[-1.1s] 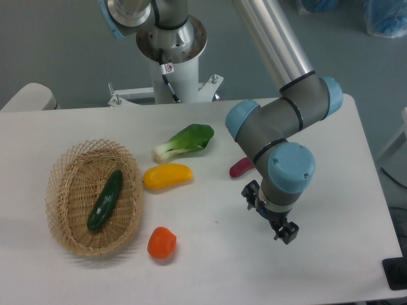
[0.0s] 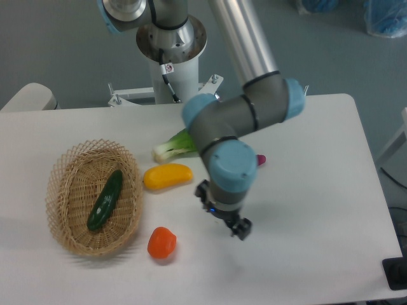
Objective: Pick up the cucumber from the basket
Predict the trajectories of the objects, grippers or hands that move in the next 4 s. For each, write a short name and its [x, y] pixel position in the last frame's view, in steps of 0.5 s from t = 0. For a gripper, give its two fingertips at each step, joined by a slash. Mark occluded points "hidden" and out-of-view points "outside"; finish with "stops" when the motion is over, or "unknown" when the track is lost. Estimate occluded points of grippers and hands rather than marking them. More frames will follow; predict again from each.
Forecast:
dark green cucumber: [106, 200] [106, 200] [106, 200] [105, 200] [105, 199] [105, 199] [118, 199] [154, 201] [204, 203]
gripper: [236, 235]/[209, 209] [173, 217]/[145, 195] [132, 211]/[104, 192] [118, 205]/[89, 190] [113, 208]/[86, 196] [102, 203]/[102, 203] [117, 203]/[117, 203] [144, 208]/[144, 208] [197, 209]/[197, 209]

